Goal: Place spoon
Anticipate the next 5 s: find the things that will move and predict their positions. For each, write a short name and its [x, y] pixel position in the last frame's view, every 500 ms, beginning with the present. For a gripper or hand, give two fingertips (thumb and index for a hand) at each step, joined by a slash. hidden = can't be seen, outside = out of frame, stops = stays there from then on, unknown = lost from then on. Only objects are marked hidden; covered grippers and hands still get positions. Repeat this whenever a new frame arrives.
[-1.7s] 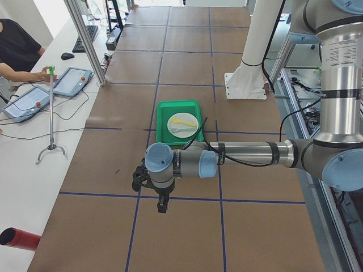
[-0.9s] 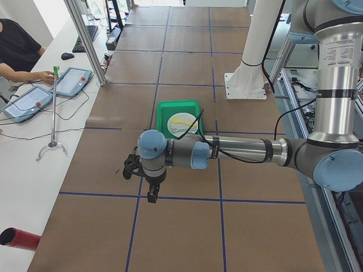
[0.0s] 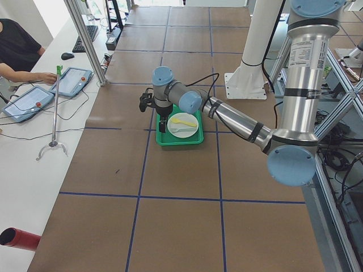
yellow plastic spoon: [183, 122] [183, 122] [183, 122] [183, 122] [183, 122] [183, 122] [183, 122] [183, 122] [183, 121] [184, 120] [182, 112]
green-handled metal reacher tool: [56, 113] [56, 113] [56, 113] [55, 113] [53, 114] [50, 112] [47, 108] [43, 103] [43, 86] [47, 61] [47, 49]
human hand on the left: [56, 74]/[58, 78] [56, 74]/[58, 78] [56, 74]/[58, 77] [55, 73]/[58, 77] [51, 71]/[54, 75] [46, 68]/[50, 72] [40, 63]/[44, 67] [34, 59]/[39, 63] [26, 57]/[31, 61] [17, 57]/[21, 61] [13, 58]/[17, 63]
robot's left gripper: [164, 132]/[167, 118] [170, 118]/[173, 105] [174, 124]/[176, 112] [176, 125]/[178, 115] [180, 125]/[182, 117] [182, 126]/[183, 118] [182, 126]/[183, 119] [182, 126]/[184, 120] [183, 124]/[184, 121] [183, 123]/[183, 121] [183, 114]/[183, 112]

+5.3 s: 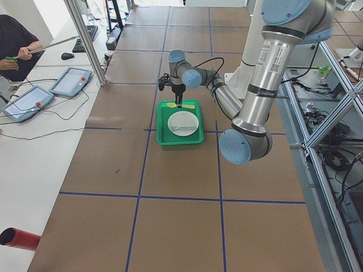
green-handled metal reacher tool: [45, 48] [44, 49] [40, 61] [36, 73] [40, 93] [47, 110] [48, 117] stops
human hand on the left: [14, 60]/[18, 65] [15, 60]/[20, 65] [16, 58]/[21, 63] [17, 55]/[23, 60] [28, 58]/[34, 63] [41, 65]/[46, 70] [45, 70]/[49, 75] stops
robot's left gripper: [180, 108]/[180, 106] [179, 101]/[179, 100] [178, 107]/[178, 105] [181, 110]/[181, 108] [182, 111]/[182, 108] [177, 110]/[177, 99] [160, 99]/[162, 87] [138, 118]/[143, 105] [137, 165]/[143, 147] [160, 199]/[165, 179] [169, 208]/[173, 187]

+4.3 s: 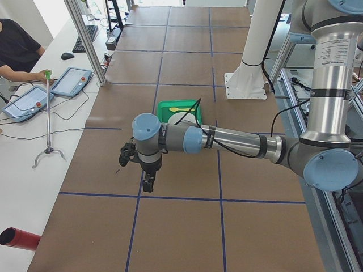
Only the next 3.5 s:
robot's left gripper: [150, 188]/[156, 169] [167, 206]/[171, 186] [170, 208]/[174, 188] stops

